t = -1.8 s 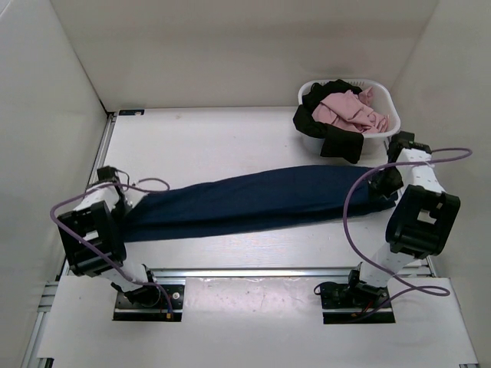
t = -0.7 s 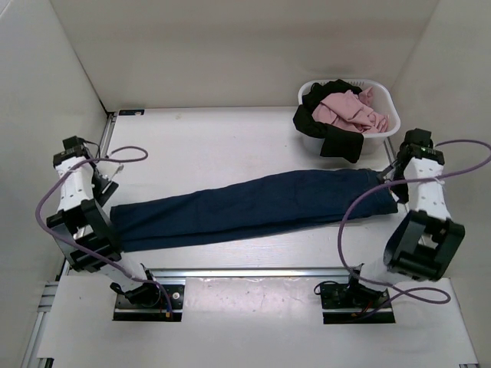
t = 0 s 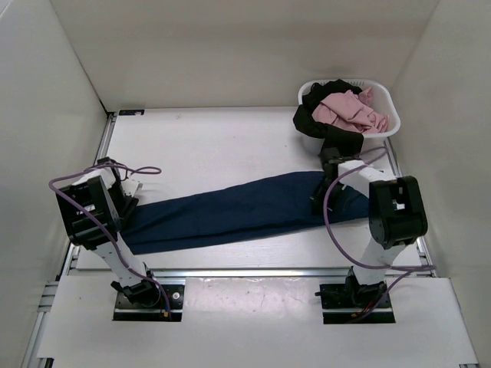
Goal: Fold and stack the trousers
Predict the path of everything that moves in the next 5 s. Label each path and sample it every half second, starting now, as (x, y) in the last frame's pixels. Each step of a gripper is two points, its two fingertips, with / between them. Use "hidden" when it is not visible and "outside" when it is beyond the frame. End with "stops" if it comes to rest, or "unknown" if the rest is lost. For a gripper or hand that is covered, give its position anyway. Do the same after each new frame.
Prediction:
robot's left gripper: (110, 226)/(123, 230) (109, 226)/(123, 230) (109, 227)/(123, 230) (109, 226)/(124, 229) (108, 223)/(123, 226) (94, 209)/(113, 212) (104, 250)/(121, 246) (108, 248)/(122, 245) (110, 248)/(119, 246) (113, 246)/(113, 246) (108, 242)/(108, 242)
robot's right gripper: (315, 214)/(315, 214) (338, 213)/(338, 213) (298, 182)/(298, 182) (240, 221)/(240, 221) (257, 230)/(257, 230) (261, 220)/(261, 220) (248, 229)/(258, 224) (224, 243)/(231, 235) (234, 235)/(235, 234) (237, 233)/(237, 233) (244, 236)/(249, 231)

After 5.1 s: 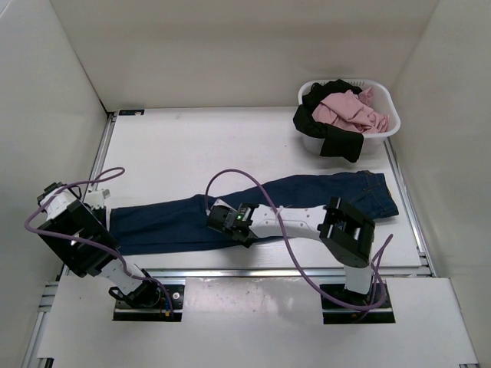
robot's left gripper: (109, 243)/(109, 243) (109, 243)/(109, 243) (108, 244)/(108, 244) (107, 245)/(107, 245) (96, 244)/(109, 243) (105, 250)/(115, 248) (108, 250)/(116, 248) (111, 245)/(111, 245) (109, 241)/(109, 241) stops
robot's right gripper: (250, 238)/(254, 232) (254, 237)/(258, 231) (259, 238)/(261, 234) (263, 233)/(263, 233) (264, 231)/(266, 228) (264, 236)/(267, 231) (264, 236)/(267, 232) (264, 237)/(267, 231) (268, 234)/(271, 230) (270, 230)/(272, 225) (267, 228)/(268, 226)

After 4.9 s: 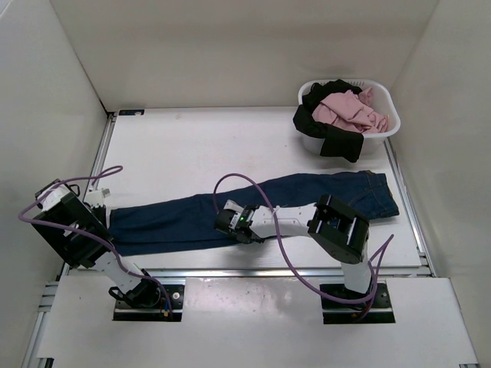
robot's left gripper: (109, 242)/(109, 242) (107, 244)/(107, 244) (107, 258)/(107, 258) (97, 263)/(109, 263) (104, 234)/(117, 235) (114, 241)/(123, 241) (109, 223)/(118, 223) stops
robot's right gripper: (267, 229)/(270, 224) (269, 226)/(269, 226) (273, 224)/(273, 224) (277, 234)/(284, 224) (277, 212)/(291, 206) (332, 206)/(332, 206) (335, 204)/(335, 204) (290, 204)/(290, 204) (297, 224)/(297, 224) (328, 203)/(349, 220) (369, 208)/(379, 232)

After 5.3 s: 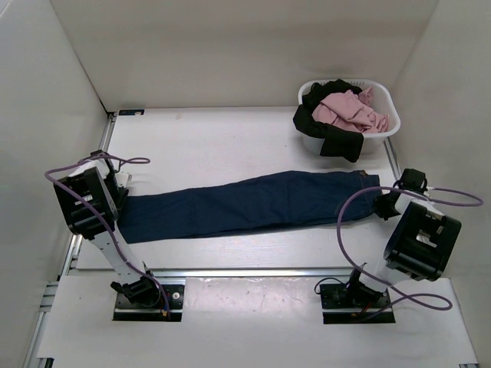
navy blue trousers: (247, 205) (247, 205) (223, 205) (209, 208) (204, 208) (202, 209) (202, 209) (202, 209) (201, 210) (230, 202) (274, 186)
robot's left gripper: (108, 220)/(118, 222) (114, 218)/(123, 220) (116, 217)/(125, 218) (116, 214)/(125, 216) (115, 211)/(125, 213) (114, 211)/(124, 212) (110, 201)/(122, 204) (141, 160)/(152, 165) (206, 204)/(213, 211) (208, 197)/(217, 207) (188, 193)/(199, 201)
robot's right gripper: (375, 208)/(377, 211) (387, 201)/(387, 201) (256, 176)/(256, 176) (228, 196)/(228, 196) (204, 205)/(204, 205) (190, 224)/(206, 213) (207, 192)/(224, 184) (272, 197)/(294, 201) (274, 201)/(284, 206) (291, 204)/(291, 204) (321, 149)/(321, 149)

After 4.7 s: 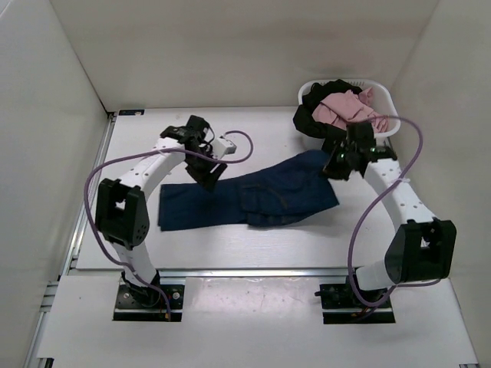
navy blue trousers: (257, 195) (272, 184) (249, 190) (235, 193) (228, 192) stops
robot's left gripper: (203, 181)/(212, 191) (197, 200)/(207, 207) (198, 201)/(200, 202) (193, 197)/(197, 200) (145, 177)/(158, 181) (193, 163)/(202, 169) (188, 170)/(198, 175) (180, 163)/(192, 171) (183, 210)/(193, 218) (168, 155)/(189, 168) (79, 201)/(108, 198)
robot's right gripper: (320, 174)/(320, 174) (275, 161)/(275, 161) (230, 174)/(230, 174) (197, 188)/(204, 187) (191, 175)/(214, 172) (254, 214)/(254, 214) (260, 212)/(260, 212) (250, 155)/(250, 155) (266, 167)/(266, 167) (281, 139)/(304, 147) (340, 142)/(369, 153)

